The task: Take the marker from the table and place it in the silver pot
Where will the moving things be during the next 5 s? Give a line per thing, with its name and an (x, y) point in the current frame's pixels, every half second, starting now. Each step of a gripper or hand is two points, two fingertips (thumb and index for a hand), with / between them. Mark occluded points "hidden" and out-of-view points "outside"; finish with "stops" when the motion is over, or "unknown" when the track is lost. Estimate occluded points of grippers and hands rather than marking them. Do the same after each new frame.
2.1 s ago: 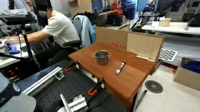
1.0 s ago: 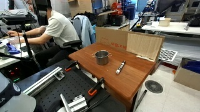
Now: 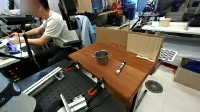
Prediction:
gripper: (75, 29)/(72, 30) (115, 33)/(101, 34) (131, 44)/(114, 44) (133, 51)/(116, 51) (133, 51)/(116, 50) (132, 53)/(115, 52) (125, 58)/(112, 57) (125, 63)/(112, 59) (125, 67)/(112, 62) (127, 70)/(115, 64) (127, 70)/(120, 66)

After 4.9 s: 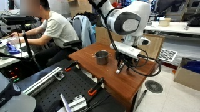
black and white marker: (121, 67) (121, 67) (121, 66) (118, 64) (114, 60) (111, 55) (109, 49) (107, 46) (107, 45) (106, 48) (105, 52)
human hand on the left: (12, 36)/(9, 36) (13, 36)/(10, 36) (14, 37)/(11, 37) (14, 38)/(11, 38) (13, 38)/(10, 38) (13, 38)/(9, 38) (17, 36)/(14, 35) (32, 30)/(28, 26) outside outside outside
human hand on the right: (10, 40)/(7, 42) (10, 40)/(7, 42) (10, 40)/(7, 42) (10, 40)/(7, 42) (12, 39)/(8, 41) (14, 38)/(10, 39) (23, 37)/(20, 37) (31, 43)/(28, 44) (42, 41)/(38, 44) (54, 41)/(50, 42) (56, 37)/(57, 43)
gripper: (127, 70)/(119, 66) (124, 67)/(121, 66) (123, 67)/(121, 66) (121, 65)/(118, 64) (118, 61)/(116, 61) (115, 54)/(113, 53) (113, 45)/(111, 45) (110, 43)/(108, 43) (111, 41)/(108, 41) (109, 45)/(107, 45) (108, 49)/(106, 49)

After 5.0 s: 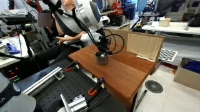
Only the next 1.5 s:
gripper: (108, 49)/(106, 49) (109, 51)/(101, 50) (111, 51)/(101, 50) (110, 50)/(100, 48)

